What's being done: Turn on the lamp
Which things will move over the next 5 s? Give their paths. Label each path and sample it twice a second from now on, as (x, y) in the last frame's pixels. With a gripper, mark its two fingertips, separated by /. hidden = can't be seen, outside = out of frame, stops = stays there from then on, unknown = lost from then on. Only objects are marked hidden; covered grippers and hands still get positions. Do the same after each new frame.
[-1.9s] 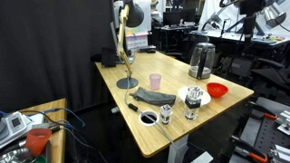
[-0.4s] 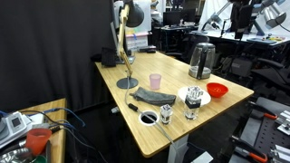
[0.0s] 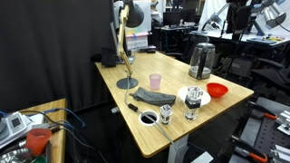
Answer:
gripper: (229, 33)/(235, 40) (195, 35)/(202, 44) (185, 36)/(191, 45) (176, 36)/(182, 46) (146, 51)/(147, 62) (132, 62)/(129, 72) (133, 62)/(129, 72) (134, 73)/(128, 82) (133, 87)/(127, 94) (134, 96)/(132, 98) (132, 97)/(132, 97)

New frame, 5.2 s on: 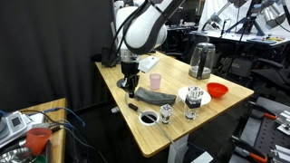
gripper: (131, 97)/(131, 97) (131, 97)/(131, 98) (134, 101)/(134, 101) (131, 104)/(131, 104) (132, 107)/(132, 107) (129, 104)/(128, 104) (129, 103)/(129, 103) (130, 102)/(130, 102) (133, 104)/(132, 104) stops

